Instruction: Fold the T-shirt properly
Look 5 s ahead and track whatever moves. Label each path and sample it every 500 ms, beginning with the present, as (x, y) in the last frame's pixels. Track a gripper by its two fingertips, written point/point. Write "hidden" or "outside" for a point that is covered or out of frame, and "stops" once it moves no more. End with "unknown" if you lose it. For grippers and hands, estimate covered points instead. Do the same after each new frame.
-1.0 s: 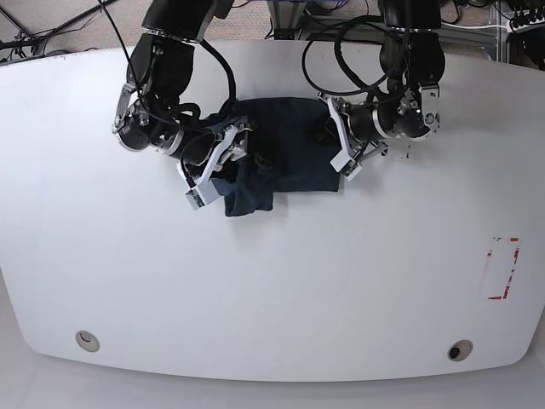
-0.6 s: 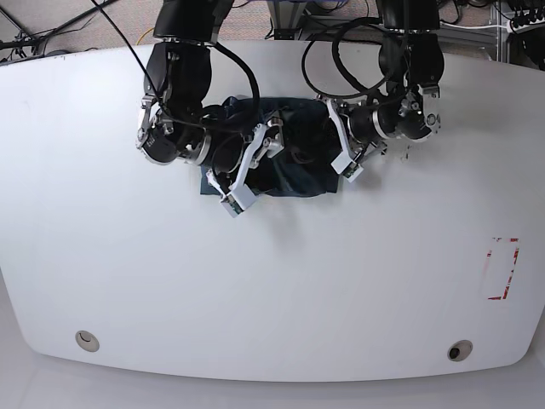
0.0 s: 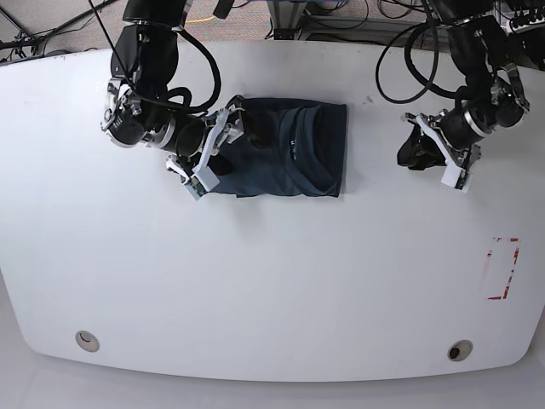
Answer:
dark blue T-shirt: (275, 147) (275, 147) (275, 147) (291, 150) (353, 145) (353, 145) (361, 159) hidden hidden hidden hidden
robot's left gripper: (410, 176)/(402, 173) (337, 168)/(330, 160) (307, 145)/(302, 137) (360, 183)/(354, 175) (392, 232)/(385, 224) (379, 188)/(356, 175) (383, 164)/(362, 159) (512, 154)/(493, 149) outside (522, 196)/(498, 190) (443, 181)/(417, 177)
robot's right gripper: (265, 149)/(232, 170) (232, 187)/(220, 194) (231, 183)/(220, 190) (240, 151)/(229, 160) (335, 124)/(326, 135) (281, 171)/(271, 180) (239, 174)/(229, 182) (243, 171)/(232, 179) (242, 170)/(231, 178) (217, 174)/(207, 183) (196, 179)/(184, 187)

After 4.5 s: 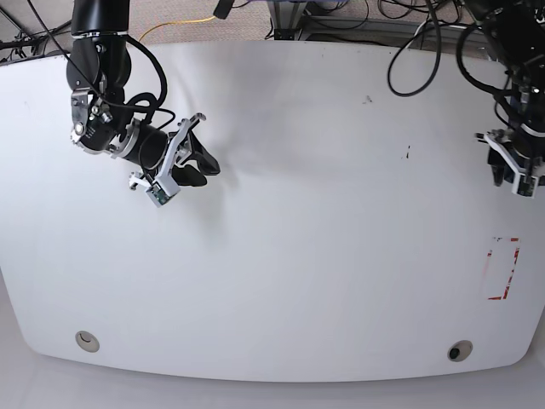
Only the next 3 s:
robot's left gripper: (522, 196)/(498, 190) (443, 181)/(417, 177) (422, 105)/(395, 101) (423, 4)/(399, 0) outside (395, 4)/(377, 1) (394, 12)/(375, 11)
robot's right gripper: (217, 174)/(207, 183) (196, 179)/(184, 187) (158, 118)/(145, 122) (169, 15)/(158, 17) outside outside (196, 15)/(185, 15)

